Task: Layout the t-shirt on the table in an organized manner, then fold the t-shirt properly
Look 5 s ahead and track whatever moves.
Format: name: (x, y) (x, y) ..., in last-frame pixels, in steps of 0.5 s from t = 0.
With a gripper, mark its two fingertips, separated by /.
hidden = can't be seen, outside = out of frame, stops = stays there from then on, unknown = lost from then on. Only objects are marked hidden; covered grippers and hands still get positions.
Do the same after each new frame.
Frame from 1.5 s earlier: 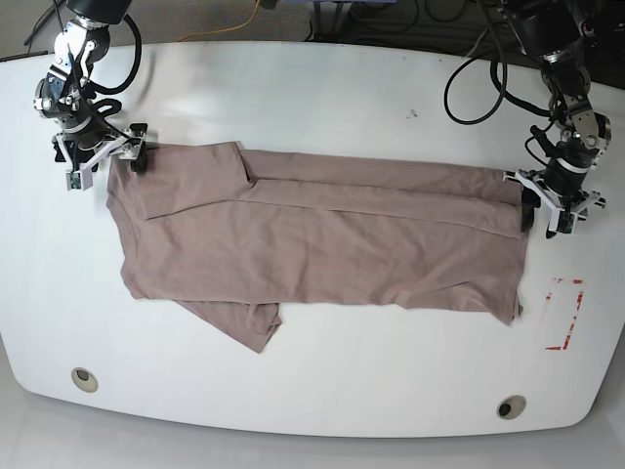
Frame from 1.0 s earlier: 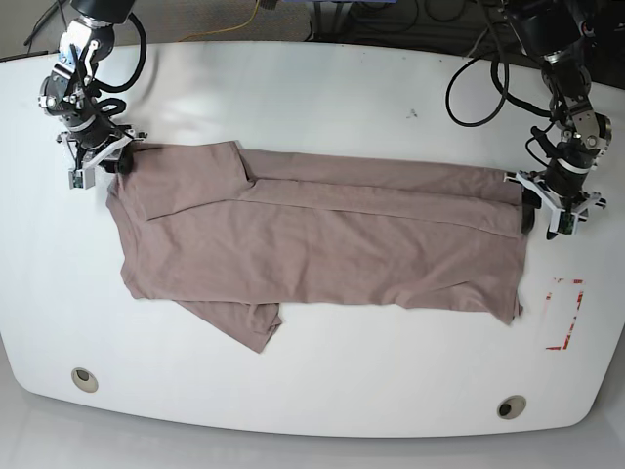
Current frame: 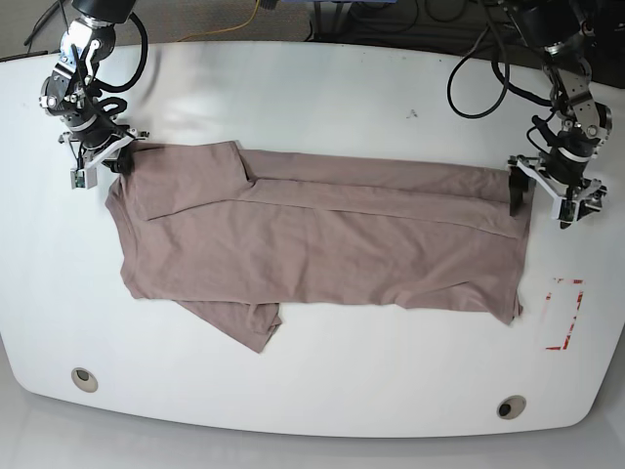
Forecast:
mauve t-shirt: (308, 234) (308, 234) (308, 234) (308, 234) (309, 234) (309, 219) (308, 192) (307, 166) (308, 150) stops
robot's left gripper: (561, 229)/(517, 218) (561, 221)/(514, 209) (554, 207)/(507, 195) (549, 205)/(503, 196) (535, 202)/(515, 198) (526, 196)/(524, 196) (526, 167)/(524, 167) (526, 126)/(525, 125) (526, 107)/(524, 106) (537, 106)/(519, 99) (554, 116)/(511, 99)
robot's right gripper: (124, 172)/(123, 172) (124, 172)/(123, 172) (124, 172)/(123, 171) (125, 172)/(123, 172) (125, 172)/(123, 171) (125, 167)/(124, 167) (109, 136)/(108, 136) (103, 101)/(101, 101) (110, 84)/(108, 84) (108, 84)/(107, 84) (117, 85)/(91, 85)

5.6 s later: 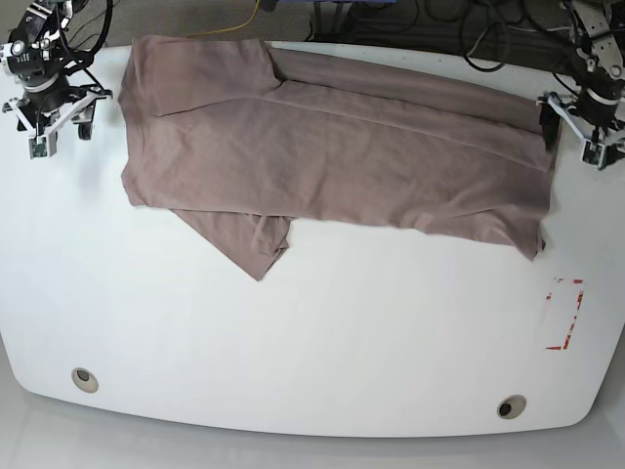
robot's left gripper: (601, 173)/(556, 158) (611, 208)/(564, 196) (606, 207)/(559, 195) (599, 202)/(552, 191) (599, 202)/(552, 191) (593, 202)/(545, 191) stops
robot's right gripper: (84, 143)/(55, 144) (102, 198)/(72, 202) (123, 199)/(94, 202) (171, 246)/(144, 253) (211, 278)/(184, 286) (248, 282)/(223, 290) (249, 268)/(225, 275) (278, 257)/(254, 266) (282, 257)/(269, 262) (269, 259)/(267, 260) (238, 297)/(237, 298)

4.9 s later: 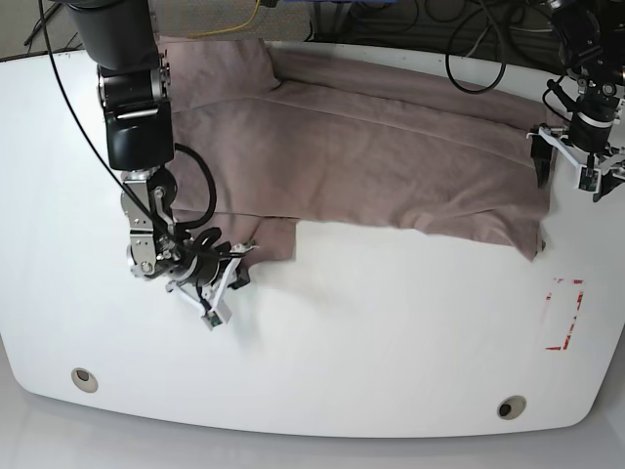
mauve t-shirt: (322, 149) (313, 163) (289, 192) stops
robot's left gripper: (593, 202)/(546, 190) (590, 195)/(544, 184) (590, 195)/(544, 185) (590, 196)/(544, 185) (588, 197)/(542, 185) (583, 198)/(537, 186) (590, 252)/(541, 244) (560, 309)/(512, 301) (537, 314)/(493, 310) (510, 306)/(470, 307) (490, 292)/(453, 294)
robot's right gripper: (247, 283)/(245, 284) (210, 334)/(208, 334) (172, 369)/(171, 370) (180, 333)/(178, 333) (194, 316)/(192, 317) (199, 302)/(197, 303) (198, 299)/(196, 300) (199, 295)/(197, 295) (199, 294)/(197, 295) stops

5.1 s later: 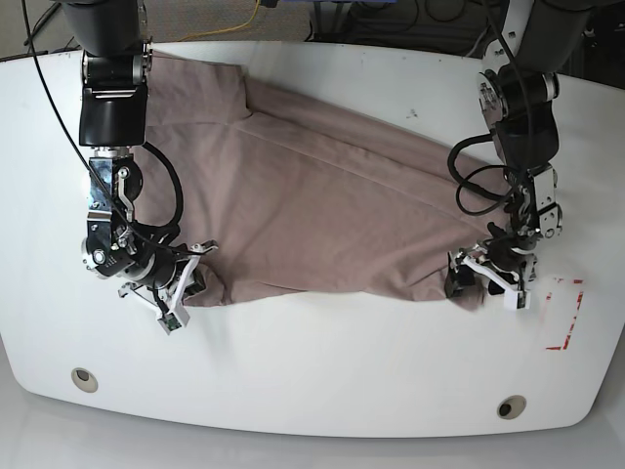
mauve t-shirt: (285, 193) (285, 193) (285, 193) (285, 193) (286, 194) (287, 195) (291, 198) (295, 191) (294, 182) (293, 174) (305, 170)
robot's left gripper: (493, 293)/(455, 296) (494, 297)/(456, 300) (487, 301)/(463, 303) (484, 302)/(465, 303) (475, 302)/(474, 302) (482, 312)/(481, 312) (498, 322)/(497, 322) (506, 297)/(505, 296) (511, 256)/(510, 256) (512, 258)/(511, 257) (542, 257)/(541, 256)
robot's right gripper: (200, 290)/(198, 291) (200, 289)/(198, 290) (200, 289)/(198, 290) (200, 289)/(198, 290) (200, 289)/(198, 290) (199, 290)/(198, 291) (186, 306)/(184, 307) (193, 257)/(192, 258) (220, 207)/(218, 208) (265, 203)/(262, 204) (255, 183)/(253, 184)

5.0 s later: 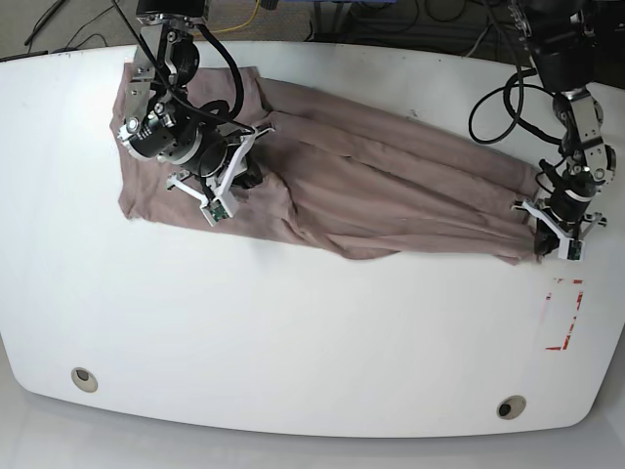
robot's left gripper: (542, 257)/(541, 256) (545, 257)/(544, 257) (562, 258)/(528, 252) (591, 272)/(542, 263) (594, 304)/(542, 296) (547, 286)/(498, 273) (549, 279)/(502, 275) (544, 271)/(498, 266) (536, 258)/(491, 252) (535, 256)/(493, 252) (516, 254)/(510, 253)
robot's right gripper: (255, 183)/(253, 184) (246, 167)/(244, 168) (252, 145)/(242, 150) (263, 133)/(217, 154) (254, 164)/(206, 184) (253, 163)/(206, 183) (255, 160)/(208, 179) stops

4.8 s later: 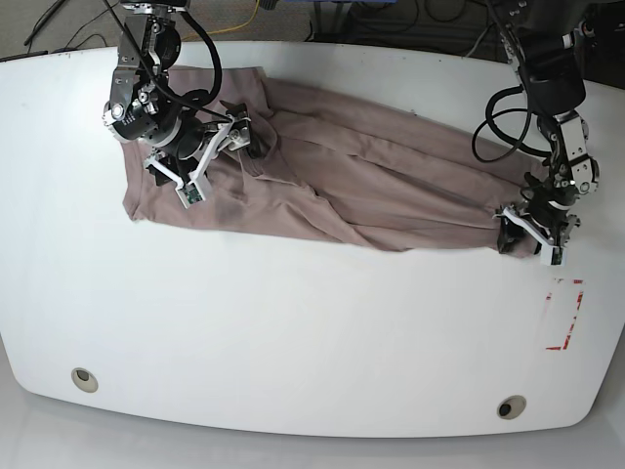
robot's left gripper: (525, 255)/(504, 253) (517, 258)/(514, 258) (534, 266)/(508, 260) (533, 243)/(502, 232) (543, 275)/(513, 269) (528, 276)/(499, 273) (540, 268)/(512, 265) (541, 256)/(514, 253) (527, 258)/(500, 253) (519, 262)/(491, 257) (519, 261)/(491, 256)

